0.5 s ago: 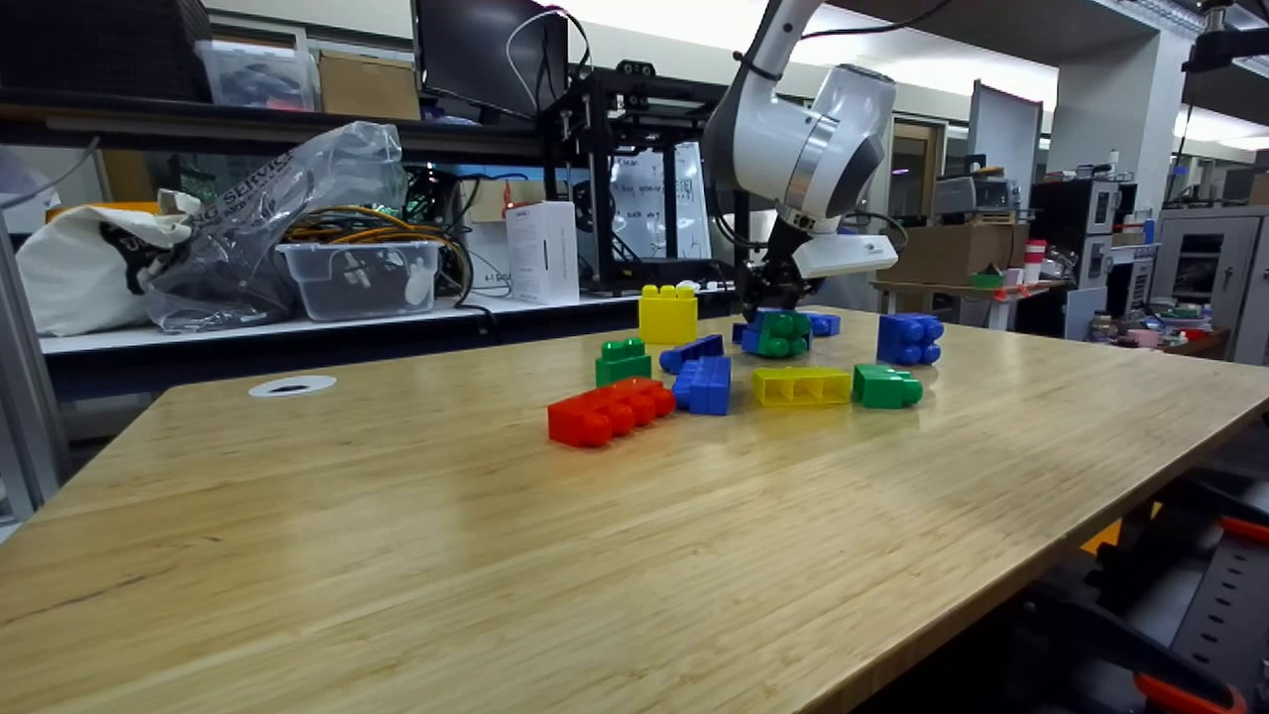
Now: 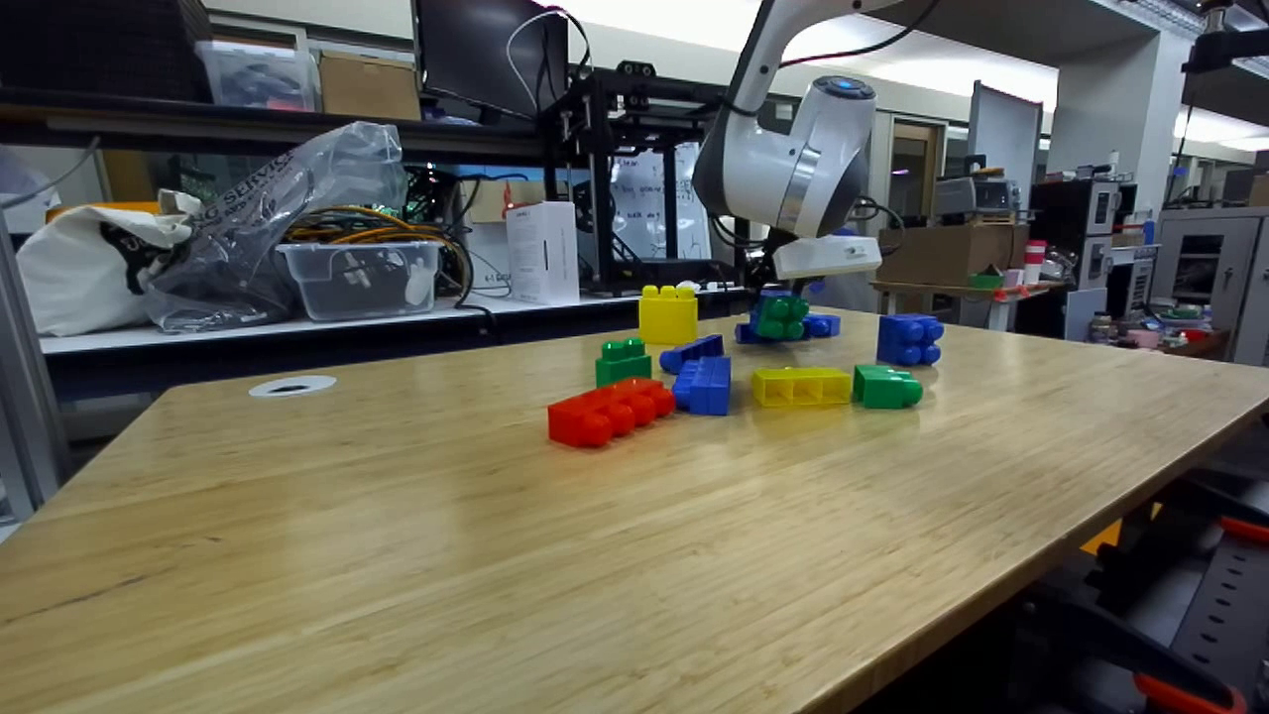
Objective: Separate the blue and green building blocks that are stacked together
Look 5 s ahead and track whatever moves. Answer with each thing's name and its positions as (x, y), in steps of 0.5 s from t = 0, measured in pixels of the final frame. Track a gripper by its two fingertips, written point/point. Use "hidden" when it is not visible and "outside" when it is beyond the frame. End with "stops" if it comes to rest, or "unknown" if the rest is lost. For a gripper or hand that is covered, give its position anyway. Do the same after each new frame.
green building block: (781, 317) (755, 283) (728, 250) (717, 233) (734, 267) (768, 280) (791, 285) (787, 317) (780, 330) (797, 338) (813, 341)
blue building block: (771, 317) (743, 283) (715, 248) (700, 233) (709, 269) (739, 286) (762, 294) (761, 327) (756, 338) (770, 342) (789, 343)
gripper: (794, 292)/(758, 297) (790, 303)/(753, 308) (746, 250)/(710, 247) (720, 221)/(687, 202) (734, 292)/(713, 260) (738, 305)/(724, 260) (768, 318)/(746, 278) (770, 343)/(745, 312) (767, 352)/(740, 325) stops

